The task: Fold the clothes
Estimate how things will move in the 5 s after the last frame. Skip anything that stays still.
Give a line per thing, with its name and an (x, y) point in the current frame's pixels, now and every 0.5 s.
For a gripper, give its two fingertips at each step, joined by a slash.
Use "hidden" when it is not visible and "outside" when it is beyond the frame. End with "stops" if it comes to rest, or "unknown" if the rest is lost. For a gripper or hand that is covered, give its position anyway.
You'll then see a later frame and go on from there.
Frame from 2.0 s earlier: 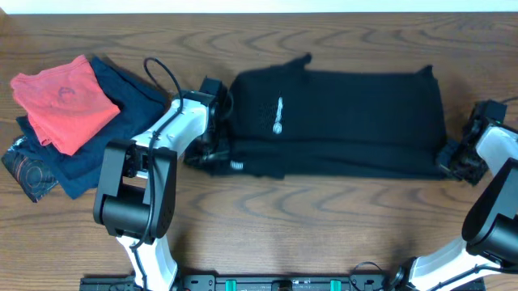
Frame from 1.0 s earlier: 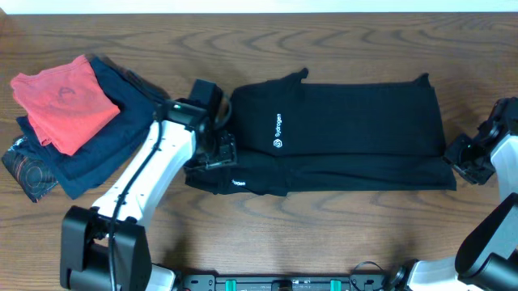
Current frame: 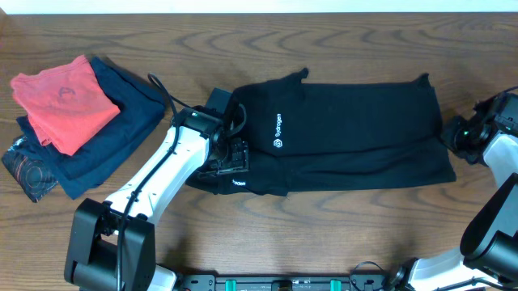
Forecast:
black T-shirt with white logo: (330, 137) (330, 137) (329, 137) (329, 137) (328, 137) (327, 137) (325, 137) (319, 142) stops
robot's left gripper: (217, 169)/(244, 166) (230, 173)/(257, 171) (263, 186)/(291, 189) (282, 185)/(284, 186) (266, 146)/(274, 147) (226, 155)/(245, 155) (208, 170)/(228, 169) (199, 176)/(227, 175) (198, 74)/(229, 70) (226, 93)/(250, 92) (246, 99)/(247, 99)
robot's right gripper: (440, 132)/(448, 138) (430, 161)/(438, 168) (433, 167)/(441, 174) (433, 168)/(441, 175) (433, 168)/(442, 175) (432, 168)/(441, 175) (439, 183)/(449, 189) (444, 191)/(453, 198) (445, 156)/(462, 168) (440, 157)/(458, 169) (440, 157)/(458, 168)

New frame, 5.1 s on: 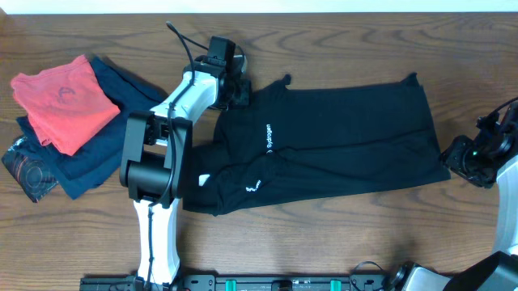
black T-shirt with white logo: (316, 145) (316, 144) (316, 144) (313, 148) (310, 154) (307, 159) (306, 170) (304, 172) (304, 171) (303, 171) (311, 170)
robot's left gripper: (243, 99)/(244, 99) (241, 96)/(242, 96) (241, 98)/(242, 98) (240, 99)/(241, 98) (236, 97)/(237, 97) (223, 117)/(224, 117) (229, 165)/(230, 165) (217, 196)/(228, 196) (227, 173)/(241, 173) (226, 190)/(244, 189) (215, 186)/(236, 183)
robot's right gripper: (441, 156)/(458, 167) (425, 101)/(450, 109) (387, 72)/(411, 75) (396, 77)/(409, 78) (409, 84)/(409, 84) (445, 103)/(445, 103) (448, 125)/(448, 125) (442, 139)/(453, 141) (441, 144)/(458, 149) (413, 155)/(435, 162) (430, 159)/(430, 159)

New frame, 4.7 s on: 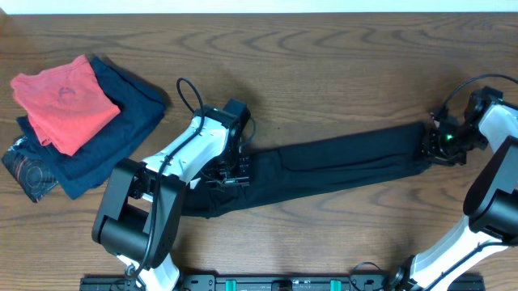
black T-shirt with white logo: (303, 171) (316, 169) (295, 172) (288, 174) (289, 173) (289, 172) (280, 172) (254, 162) (256, 160) (275, 165) (274, 164)
robot's left gripper: (225, 190)/(245, 189) (207, 183)/(236, 179) (207, 184)/(236, 179) (207, 184)/(236, 179) (202, 185)/(238, 180) (208, 181)/(244, 175) (229, 186)/(232, 185) (178, 147)/(179, 147) (251, 142)/(254, 142) (279, 164)/(298, 171) (233, 97)/(257, 100)
robot's right gripper: (416, 158)/(421, 160) (443, 148)/(443, 148) (378, 143)/(378, 143) (335, 160)/(336, 159) (346, 158)/(358, 153) (375, 150)/(388, 148) (374, 150)/(388, 148) (397, 149)/(411, 149) (399, 150)/(413, 150) (398, 151)/(412, 151) (345, 135)/(356, 133)

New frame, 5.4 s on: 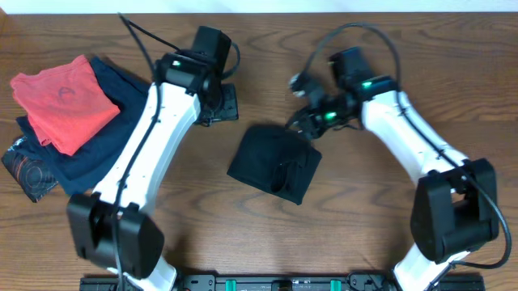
black T-shirt with white logo: (274, 163) (282, 165) (279, 166) (275, 166) (273, 167) (273, 169) (285, 162) (291, 158) (263, 135) (216, 97) (159, 74)
robot's left gripper: (210, 115)/(231, 113) (230, 132)/(250, 132) (229, 144)/(249, 145) (207, 161)/(230, 160) (211, 119)/(239, 117) (217, 148)/(243, 150) (208, 171)/(233, 170) (233, 116)/(268, 114) (268, 136)/(292, 136) (262, 118)/(263, 119) (111, 48)/(113, 47)
robot's right gripper: (280, 133)/(288, 125) (312, 173)/(327, 164) (331, 166)/(348, 160) (337, 165)/(354, 160) (288, 174)/(298, 170) (282, 193)/(293, 187) (300, 142)/(321, 135) (317, 132)/(354, 120) (333, 138)/(374, 126) (334, 139)/(375, 128) (335, 142)/(376, 131)

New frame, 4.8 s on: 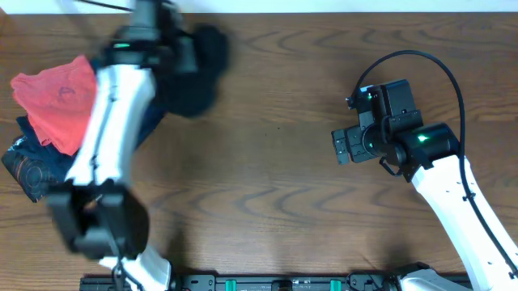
black T-shirt with white logo: (188, 74) (116, 74) (84, 79) (78, 87) (72, 95) (71, 99) stops
robot's left gripper: (171, 53)/(172, 53) (75, 55)/(76, 54) (16, 87)/(39, 65) outside/(21, 44) (8, 15)/outside (66, 112)/(87, 85) (72, 88)/(93, 63) (205, 85)/(242, 88) (184, 105)/(229, 113) (146, 164)/(196, 172) (142, 185)/(191, 194)
robot's right gripper: (335, 142)/(376, 131) (336, 142)/(376, 131) (337, 143)/(377, 132) (337, 143)/(377, 132) (337, 143)/(377, 132) (337, 146)/(378, 135) (335, 135)/(376, 124) (377, 96)/(419, 96) (400, 138)/(446, 144) (405, 169)/(454, 175) (393, 198)/(439, 205)

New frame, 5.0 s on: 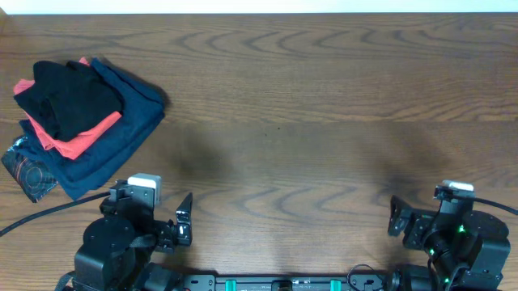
robot's left gripper: (142, 185)/(191, 194) (142, 186)/(191, 194) (142, 186)/(191, 194) (142, 186)/(191, 194) (142, 186)/(191, 194) (142, 186)/(191, 194) (142, 186)/(191, 194) (142, 189)/(190, 196) (126, 172)/(172, 167) (138, 165)/(181, 161) (138, 165)/(181, 161)
robot's right gripper: (393, 198)/(439, 205) (392, 200)/(439, 204) (390, 161)/(442, 157) (373, 166)/(418, 159) stops

